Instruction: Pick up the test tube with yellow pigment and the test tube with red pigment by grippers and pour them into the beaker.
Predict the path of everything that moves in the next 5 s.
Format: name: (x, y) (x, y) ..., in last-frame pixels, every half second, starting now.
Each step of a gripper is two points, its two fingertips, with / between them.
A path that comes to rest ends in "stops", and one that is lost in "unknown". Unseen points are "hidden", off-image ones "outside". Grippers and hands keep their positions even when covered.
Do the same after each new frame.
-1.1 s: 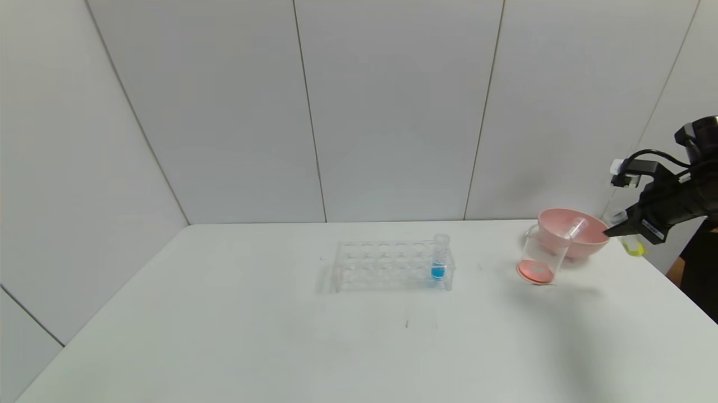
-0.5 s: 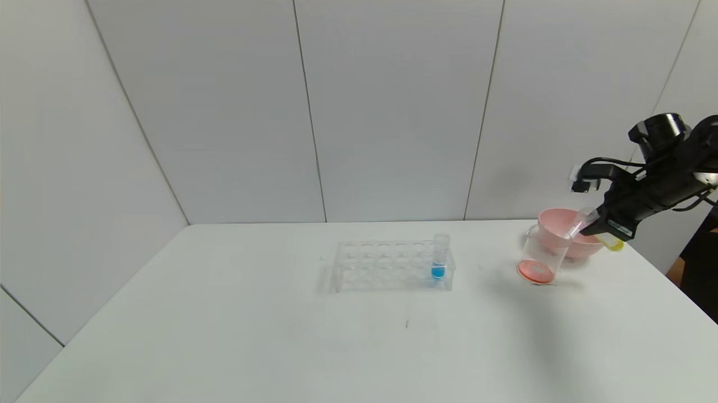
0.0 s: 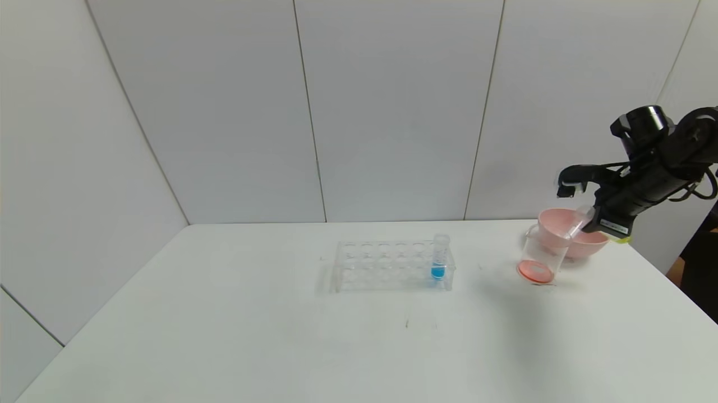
test tube with yellow pigment: (604, 225) (605, 223) (607, 223) (609, 221) (610, 219) (611, 213) (606, 213) (602, 220) (608, 230) (625, 238) (611, 221)
robot's right gripper: (585, 228)/(588, 217) (588, 227)/(590, 215) (589, 229)/(589, 216) (595, 227)/(594, 214) (593, 224)/(590, 211) (591, 220)/(588, 207) (589, 219)/(585, 206) (585, 220)/(583, 206) (581, 237)/(584, 226) (604, 235)/(612, 228) (598, 211)/(610, 209)

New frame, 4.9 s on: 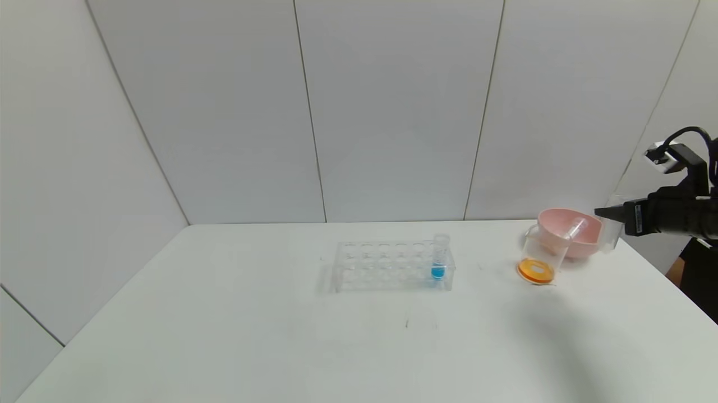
test tube with yellow pigment: (613, 223) (601, 207) (591, 209) (582, 212) (575, 219) (568, 234) stops
robot's right gripper: (599, 212)/(610, 210) (590, 195)/(603, 194) (571, 194)/(582, 194) (563, 198)/(574, 198) (562, 197)/(574, 197) (555, 195)/(583, 196) (532, 185)/(567, 186) (510, 177)/(551, 179) (543, 185)/(592, 186) (647, 184)/(714, 183) outside

